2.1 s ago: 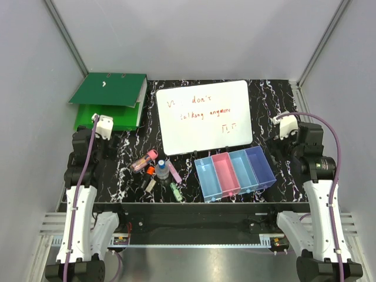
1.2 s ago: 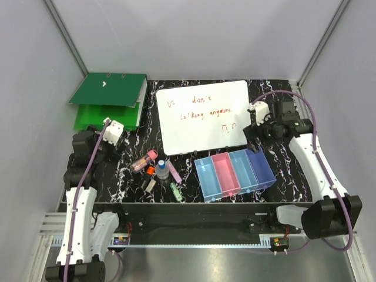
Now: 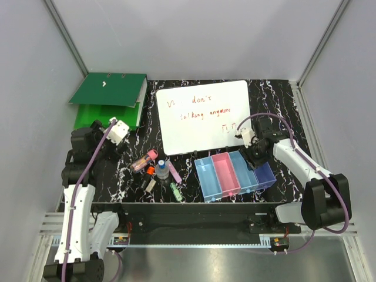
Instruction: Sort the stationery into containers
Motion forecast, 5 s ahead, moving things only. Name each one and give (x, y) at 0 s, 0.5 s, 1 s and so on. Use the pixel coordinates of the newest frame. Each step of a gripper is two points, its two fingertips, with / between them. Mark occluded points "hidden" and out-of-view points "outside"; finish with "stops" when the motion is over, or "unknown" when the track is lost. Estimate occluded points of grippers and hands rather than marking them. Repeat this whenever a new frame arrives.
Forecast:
blue and pink four-bin organizer: (234, 173) (243, 175) (253, 165) (263, 155) (265, 155) (266, 154) stops
whiteboard with red writing: (204, 118) (204, 118) (204, 117) (204, 116) (204, 116) (204, 115) (204, 115) (204, 112) (205, 105) (205, 99) (206, 92)
robot's left gripper: (100, 133)/(119, 147) (102, 134)/(120, 149) (102, 134)/(120, 149) (103, 135)/(121, 150) (104, 136)/(121, 152) (107, 136)/(124, 153) (109, 136)/(125, 153) (108, 134)/(124, 151) (107, 130)/(124, 147) stops
robot's right gripper: (249, 169)/(255, 164) (253, 163)/(253, 163) (269, 153)/(269, 153) (282, 149)/(282, 149) (280, 162)/(292, 156) (278, 150)/(291, 142) (238, 148)/(244, 138) (220, 154)/(221, 152) (218, 158)/(218, 158) (214, 151)/(214, 151) (207, 139)/(207, 139)

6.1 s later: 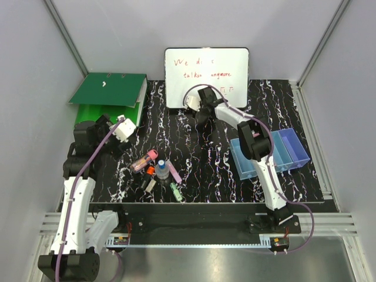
blue and pink four-bin organizer: (269, 153) (269, 153) (269, 153) (269, 153) (268, 153) (262, 150) (247, 139) (228, 133) (215, 129) (209, 127) (207, 126)
robot's left gripper: (107, 125)/(124, 142) (107, 125)/(124, 142) (105, 125)/(122, 142) (104, 128)/(121, 147) (104, 128)/(120, 147) (105, 126)/(121, 145) (110, 126)/(123, 147) (114, 126)/(126, 147) (117, 128)/(128, 148) (120, 130)/(130, 151) (127, 134)/(137, 154)
robot's right gripper: (213, 111)/(213, 111) (213, 118)/(216, 109) (222, 131)/(233, 116) (253, 139)/(269, 130) (264, 148)/(268, 147) (260, 147)/(260, 147) (245, 134)/(245, 134) (229, 127)/(229, 127) (211, 125)/(211, 125) (205, 122)/(206, 122) (202, 126)/(214, 124)

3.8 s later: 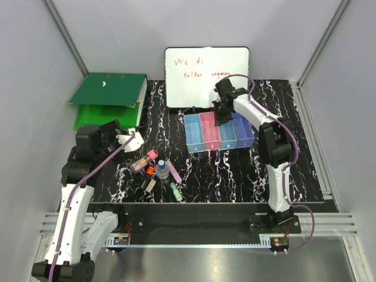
blue and pink four-bin organizer: (219, 131) (210, 128) (207, 126) stops
small blue glue stick: (162, 165) (162, 165) (162, 165) (162, 165) (162, 165) (162, 165) (162, 165) (162, 165) (162, 160) (170, 133) (180, 117)
robot's left gripper: (115, 127)/(127, 147) (119, 130)/(129, 150) (123, 133)/(134, 154) (134, 136)/(143, 157) (154, 149)/(158, 170) (159, 152)/(161, 171) (162, 156)/(162, 171) (163, 161)/(163, 167) (164, 161)/(164, 166) (171, 127)/(172, 132) (182, 112)/(183, 116)
robot's right gripper: (217, 126)/(217, 126) (209, 124)/(209, 124) (200, 129)/(211, 129) (208, 108)/(221, 103) (233, 109)/(245, 97) (241, 111)/(253, 98) (244, 110)/(256, 97) (244, 112)/(256, 100) (246, 113)/(257, 100) (248, 116)/(259, 104) (255, 117)/(267, 106)

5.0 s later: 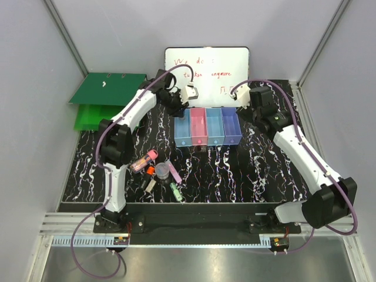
robot's left gripper: (182, 112)/(183, 116) (183, 120)/(184, 124) (183, 114)/(186, 123) (170, 113)/(174, 129) (163, 152)/(162, 169) (163, 160)/(162, 176) (164, 164)/(164, 174) (163, 155)/(164, 167) (176, 125)/(178, 137) (181, 118)/(184, 129) (182, 123)/(184, 134)
robot's right gripper: (255, 117)/(267, 106) (256, 117)/(268, 106) (258, 120)/(270, 109) (258, 120)/(271, 109) (260, 119)/(274, 108) (260, 120)/(274, 109) (259, 122)/(272, 111) (256, 127)/(269, 116) (250, 137)/(263, 127) stops

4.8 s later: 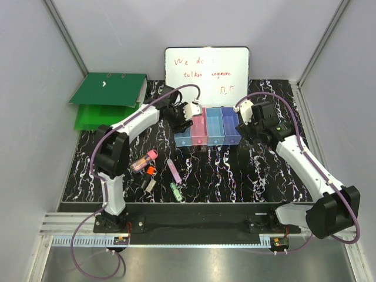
pink-capped tube of pens: (144, 162) (144, 162) (144, 162) (144, 162) (144, 162) (144, 162) (144, 162) (144, 162) (145, 155) (148, 131) (166, 121)
robot's left gripper: (182, 121)/(184, 131) (183, 124)/(185, 134) (183, 121)/(186, 134) (176, 104)/(181, 122) (149, 140)/(155, 156) (136, 154)/(145, 168) (134, 159)/(142, 172) (136, 165)/(141, 173) (136, 164)/(142, 172) (138, 132)/(145, 141) (157, 124)/(163, 135)
robot's right gripper: (249, 139)/(262, 129) (249, 139)/(262, 129) (249, 139)/(262, 129) (251, 137)/(264, 126) (251, 131)/(265, 120) (252, 130)/(266, 119) (252, 129)/(266, 118) (252, 125)/(267, 114) (249, 126)/(265, 115) (228, 126)/(242, 117) (214, 115)/(223, 112)

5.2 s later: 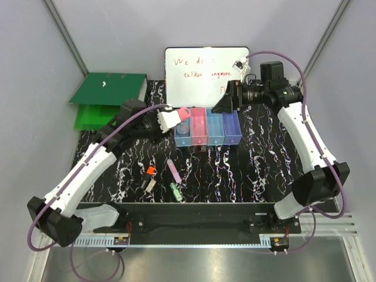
pink-capped tube of pens: (173, 120) (202, 126) (203, 126) (205, 127) (206, 127) (207, 127) (214, 122) (227, 115) (238, 108) (233, 110) (230, 112)
robot's left gripper: (165, 122)/(170, 134) (195, 125)/(197, 138) (196, 125)/(197, 137) (200, 125)/(200, 138) (200, 125)/(200, 138) (199, 119)/(201, 143) (181, 125)/(185, 149) (167, 129)/(174, 153) (166, 130)/(172, 153) stops
robot's right gripper: (212, 111)/(220, 108) (205, 115)/(212, 112) (209, 128)/(216, 124) (210, 128)/(216, 124) (211, 127)/(215, 125) (212, 126)/(217, 124) (223, 116)/(230, 113) (232, 104)/(239, 99) (237, 108)/(242, 103) (232, 111)/(237, 106) (227, 113)/(232, 107)

